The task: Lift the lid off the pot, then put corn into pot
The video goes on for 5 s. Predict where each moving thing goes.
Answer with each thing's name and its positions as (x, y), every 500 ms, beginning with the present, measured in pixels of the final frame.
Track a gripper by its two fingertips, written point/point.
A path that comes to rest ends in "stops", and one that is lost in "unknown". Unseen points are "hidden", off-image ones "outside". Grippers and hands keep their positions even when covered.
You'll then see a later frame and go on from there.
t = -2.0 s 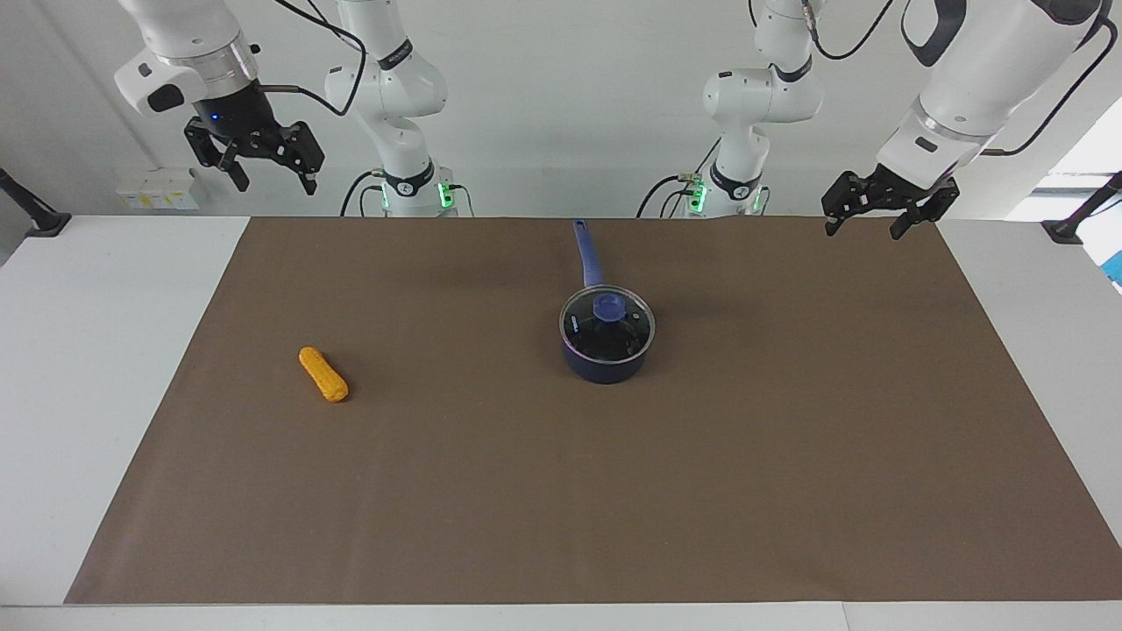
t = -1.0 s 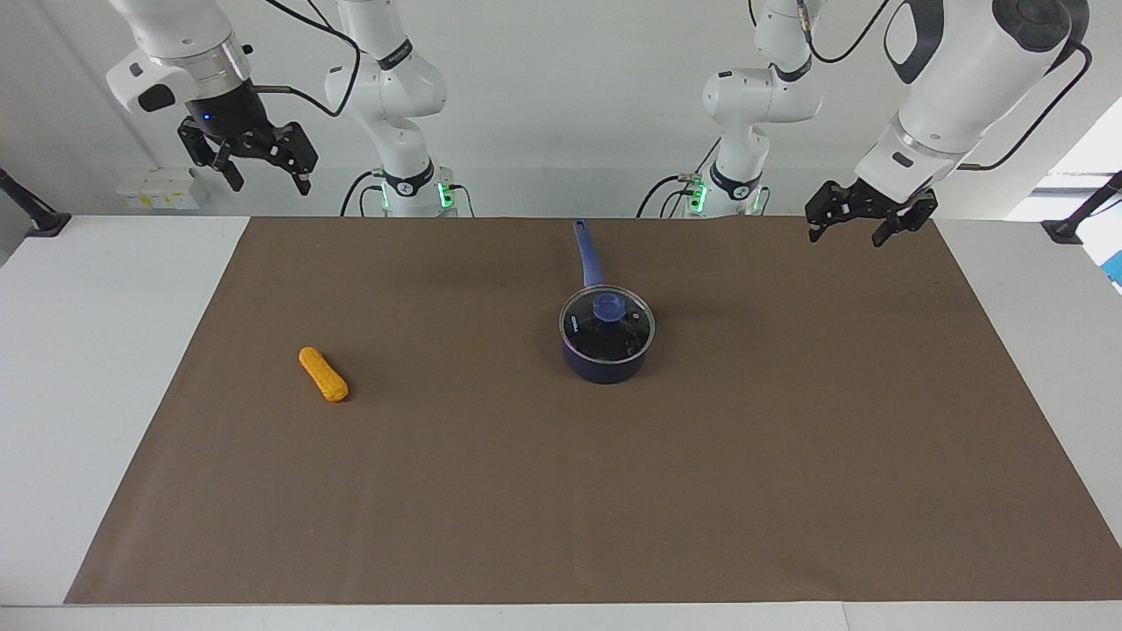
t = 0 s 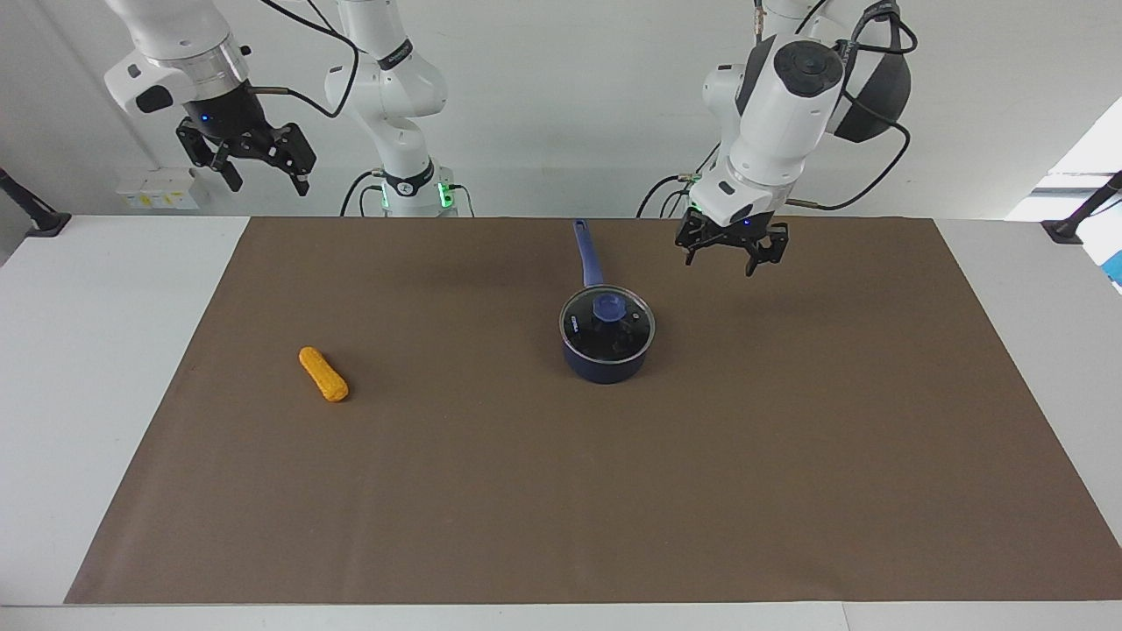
glass lid with blue knob: (607, 323) (607, 323) (607, 323) (607, 323) (607, 323) (609, 323) (613, 323) (628, 323) (677, 324) (757, 326) (826, 325)
robot's left gripper: (693, 262)/(748, 272) (646, 273)/(699, 281) (590, 294)/(640, 298) (580, 309)/(627, 311) (585, 314)/(625, 314) (589, 315)/(625, 316) (598, 320)/(623, 319) (607, 317)/(631, 316) (661, 316)/(686, 313) (746, 322)/(770, 317) (812, 323)/(836, 318)

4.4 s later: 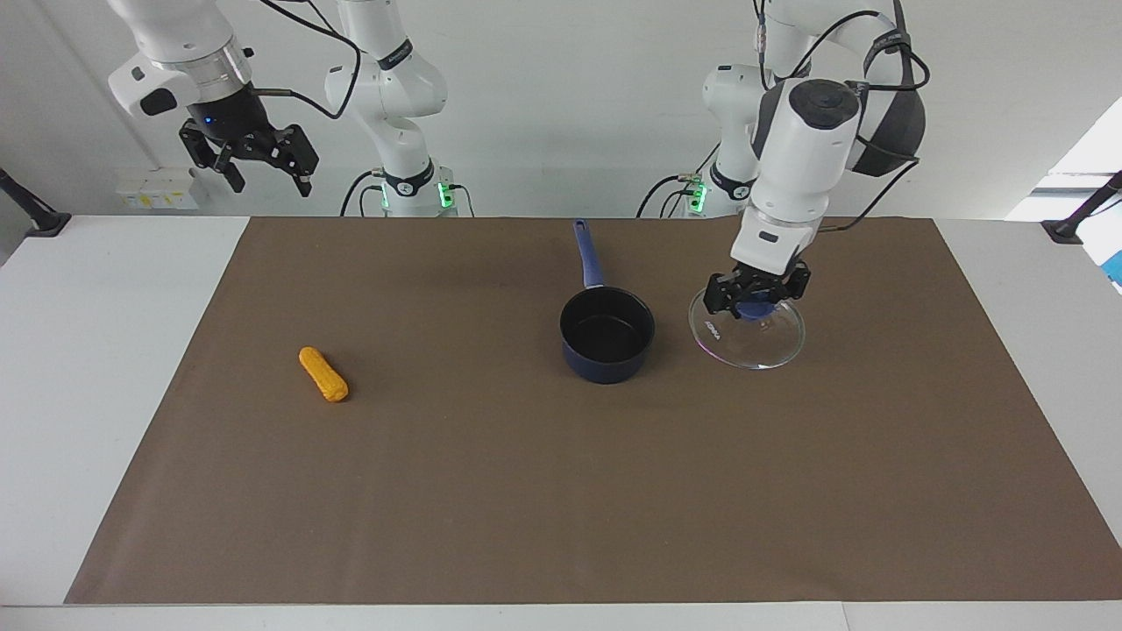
glass lid with blue knob: (747, 326) (816, 325) (877, 320) (911, 315) (914, 321) (903, 327) (894, 329) stops
robot's left gripper: (733, 322)/(758, 317) (801, 323)/(825, 318) (873, 317)/(897, 313) (905, 312)/(927, 309) (916, 315)/(936, 314) (895, 324)/(914, 323) (886, 326)/(910, 326) (902, 319)/(947, 322) (902, 316)/(951, 318) (865, 313)/(917, 315) (845, 287)/(900, 290)
robot's right gripper: (242, 187)/(304, 192) (242, 187)/(304, 192) (242, 187)/(304, 192) (242, 187)/(304, 192) (242, 187)/(304, 192) (242, 187)/(304, 192) (242, 187)/(304, 192) (242, 187)/(304, 192) (242, 187)/(304, 192) (256, 189)/(320, 191) (266, 267)/(329, 262)

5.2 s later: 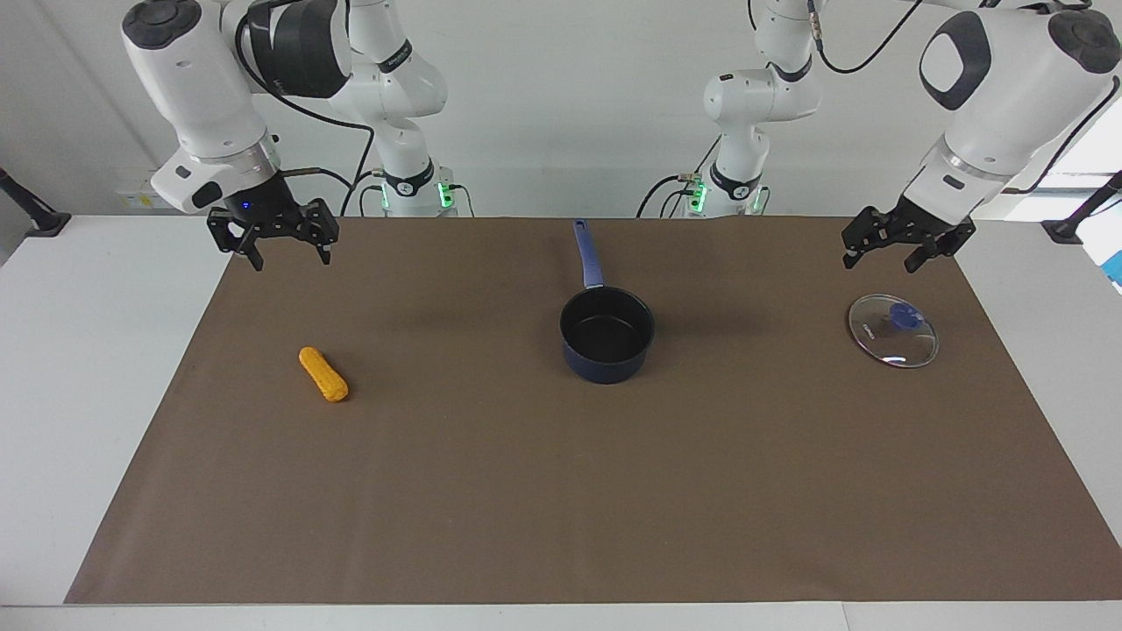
yellow corn cob: (324, 373) (324, 373) (324, 373) (324, 374) (323, 376) (342, 361) (376, 333) (470, 314) (564, 319) (598, 329) (602, 334)
robot's left gripper: (852, 263)/(909, 266) (865, 226)/(927, 229) (877, 226)/(938, 227) stops
robot's right gripper: (262, 266)/(324, 261) (250, 306)/(311, 295) (287, 386)/(337, 362) (301, 385)/(341, 354) (310, 385)/(338, 363) (302, 380)/(321, 371) (340, 332)/(362, 328) (473, 304)/(494, 302) (552, 319)/(571, 317) (593, 330)/(611, 328) (592, 331)/(609, 329)

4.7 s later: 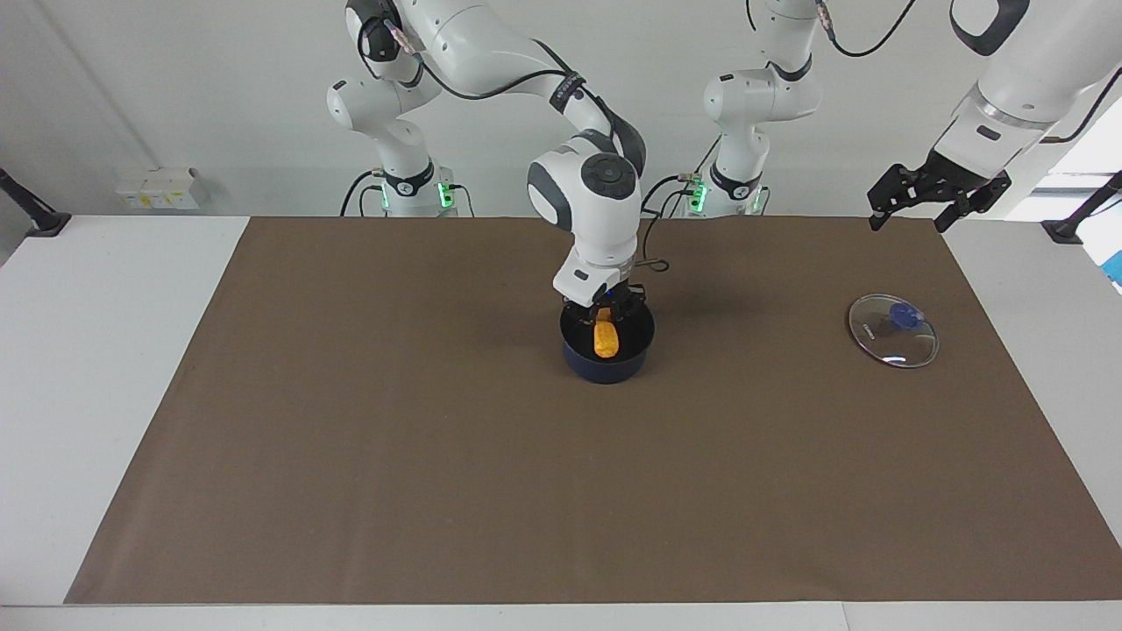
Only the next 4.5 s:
robot's right gripper: (593, 330)/(611, 328) (590, 333)/(607, 331) (579, 332)/(617, 328) (516, 327)/(570, 325) (384, 300)/(443, 300) (287, 232)/(349, 233) (242, 167)/(304, 168) (235, 170)/(299, 174) stops

